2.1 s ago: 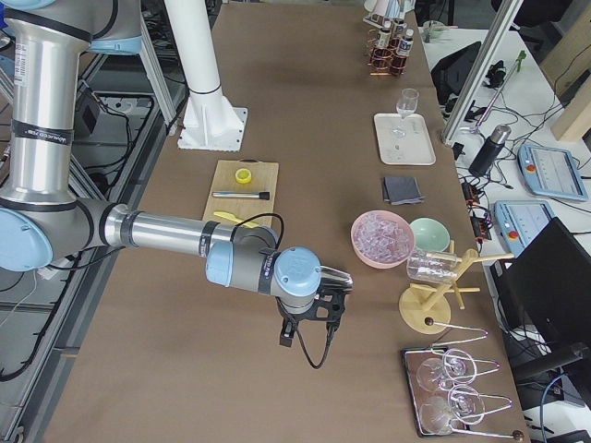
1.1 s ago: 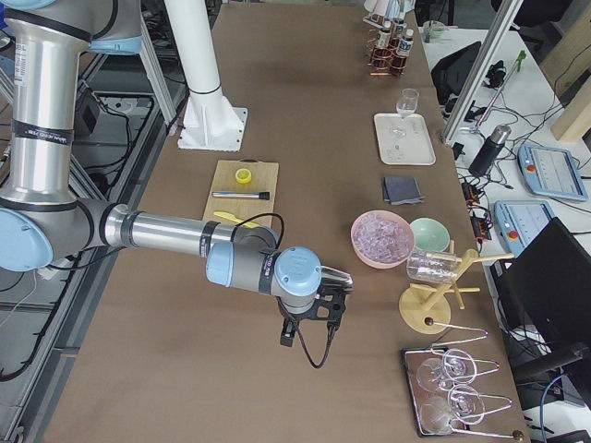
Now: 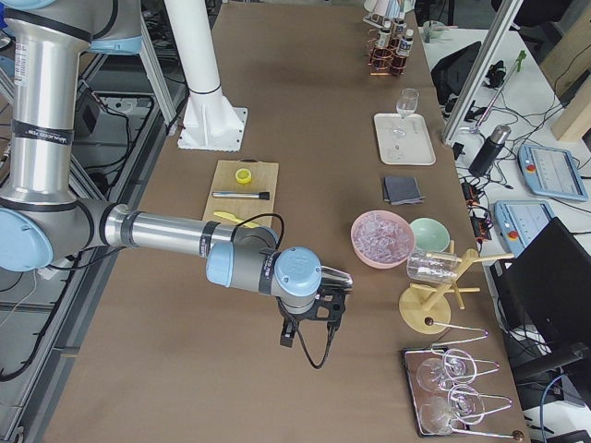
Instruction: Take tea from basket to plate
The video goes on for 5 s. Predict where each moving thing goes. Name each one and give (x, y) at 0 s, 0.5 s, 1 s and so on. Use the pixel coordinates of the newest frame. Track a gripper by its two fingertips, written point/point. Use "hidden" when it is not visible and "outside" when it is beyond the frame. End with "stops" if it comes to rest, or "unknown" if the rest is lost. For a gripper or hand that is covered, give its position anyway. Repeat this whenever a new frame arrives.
robot's left gripper: outside/(325, 0) outside/(324, 0) outside/(324, 0) outside/(325, 0) outside/(326, 0) outside/(325, 0) outside outside outside outside outside

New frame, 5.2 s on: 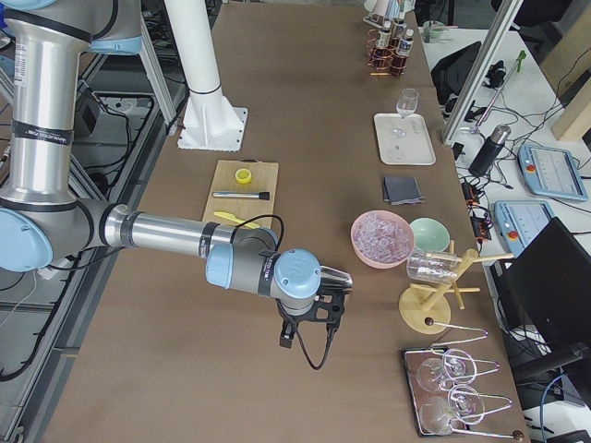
copper wire basket: (388, 53) (388, 53) (388, 53) (388, 53) (388, 52) (381, 39) (375, 26) (362, 31) (348, 39) (336, 69) (323, 90)
tea bottle with white cap: (402, 53) (402, 53) (402, 53) (402, 53) (402, 52) (395, 39) (389, 26) (376, 30) (362, 38) (352, 69) (339, 95)
tea bottle with white cap: (381, 45) (381, 45) (381, 45) (381, 45) (381, 44) (375, 31) (368, 18) (354, 22) (339, 30) (327, 61) (315, 85)
tea bottle with white cap: (395, 42) (395, 42) (395, 42) (395, 42) (395, 41) (388, 27) (382, 13) (368, 16) (353, 21) (345, 50) (334, 73)
robot's left gripper: outside outside outside (403, 1)/(391, 2) (398, 3)/(394, 4) outside outside outside outside (346, 13)/(341, 13) (329, 45)/(323, 46)
robot's right gripper: (298, 302)/(289, 336) (298, 302)/(289, 336) (298, 302)/(289, 336) (298, 302)/(289, 336) (298, 302)/(289, 336) (297, 304)/(288, 337) (297, 303)/(288, 337) (305, 297)/(297, 331) (332, 262)/(325, 293) (359, 217)/(349, 242) (372, 179)/(360, 202)

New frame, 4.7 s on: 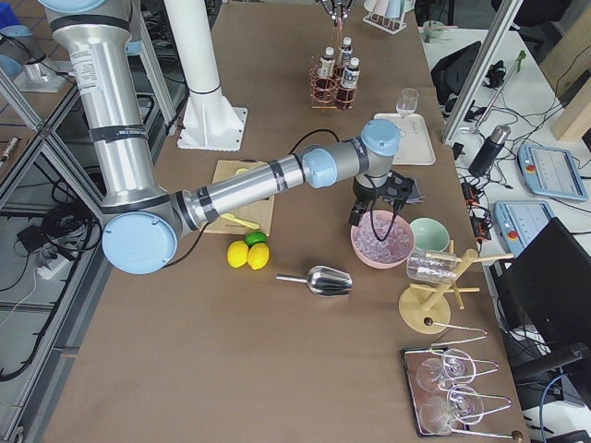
copper wire basket: (332, 82) (318, 94) (305, 105) (304, 111) (303, 116) stops
tea bottle with white cap: (348, 84) (333, 101) (320, 117) (317, 120) (314, 123) (312, 125) (312, 125) (314, 122) (327, 113) (352, 101) (374, 117)
tea bottle with white cap: (324, 75) (309, 90) (296, 104) (294, 108) (292, 113) (291, 115) hidden hidden hidden (293, 110) hidden
tea bottle with white cap: (343, 63) (329, 78) (318, 91) hidden hidden hidden hidden hidden hidden hidden hidden
robot's left gripper: (342, 27)/(336, 28) (323, 51)/(318, 51) (313, 64)/(307, 64) (312, 67)/(306, 67) (315, 72)/(309, 72) stops
robot's right gripper: (366, 202)/(355, 226) (369, 169)/(359, 192) (365, 137)/(355, 156) (356, 115)/(344, 133) (340, 98)/(328, 114) (328, 98)/(318, 112) (322, 102)/(314, 113) (320, 102)/(316, 108) (325, 89)/(320, 95) (354, 74)/(349, 80) (393, 90)/(389, 97)

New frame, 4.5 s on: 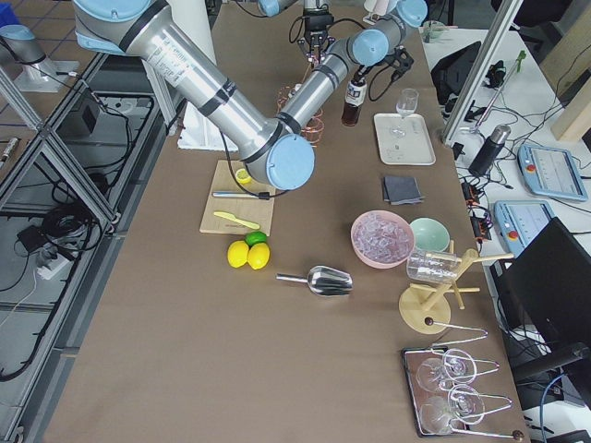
copper wire basket: (302, 120) (305, 119) (307, 118) (311, 111) (326, 97) (340, 76) (353, 54) (362, 52) (371, 54) (380, 55) (381, 56)
tea bottle with white cap: (354, 100) (376, 118) (399, 137) (405, 136) (404, 132) (401, 132) stops
tea bottle with white cap: (293, 110) hidden hidden hidden (318, 81) (329, 67) (344, 46) (354, 45) (363, 46) (372, 48) (374, 48)
tea bottle with white cap: hidden hidden (319, 100) (322, 92) (333, 79) (346, 60) (360, 40) (370, 39) (380, 41) (390, 43) (391, 44)
robot's left gripper: (318, 71)/(312, 72) (318, 72)/(312, 72) (318, 67)/(312, 68) (317, 58)/(311, 58) (326, 39)/(321, 40) (342, 18)/(337, 19) outside outside outside outside outside
robot's right gripper: (358, 74)/(352, 80) (395, 93)/(391, 100) (406, 114)/(404, 121) (409, 113)/(408, 120) (409, 108)/(409, 115) (407, 101)/(407, 115) (398, 90)/(399, 108) (377, 111)/(379, 130) (339, 178)/(342, 201) (295, 250)/(295, 281) (289, 273)/(289, 306)

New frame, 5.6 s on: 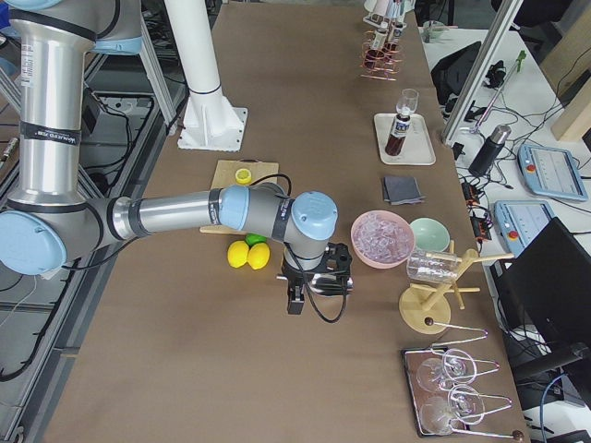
copper wire basket: (381, 56) (388, 59) (390, 60) (392, 62) stops
tea bottle with white cap: (375, 47) (381, 52) (384, 52) (385, 54) stops
robot's left gripper: (398, 3)/(393, 4) (399, 6)/(394, 7) (404, 6)/(399, 7) (411, 2)/(400, 5) outside/(396, 3) outside/(396, 0) outside/(390, 3) outside/(372, 4) outside/(348, 3) outside/(333, 1) outside
robot's right gripper: (292, 275)/(292, 308) (294, 274)/(293, 308) (292, 279)/(291, 312) (294, 278)/(293, 311) (291, 281)/(289, 315) (290, 282)/(288, 316) (290, 282)/(288, 316) (290, 282)/(288, 316) (291, 282)/(289, 316) (297, 278)/(296, 312) (306, 286)/(308, 320)

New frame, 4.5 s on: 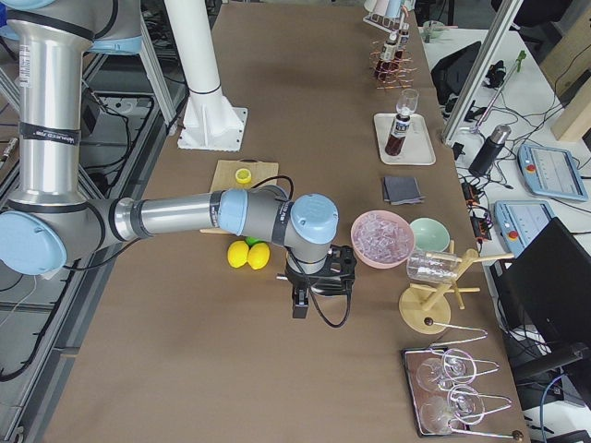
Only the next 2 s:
robot's left gripper: outside/(332, 1) outside outside stops
robot's right gripper: (298, 277)/(297, 311) (307, 286)/(309, 320) stops

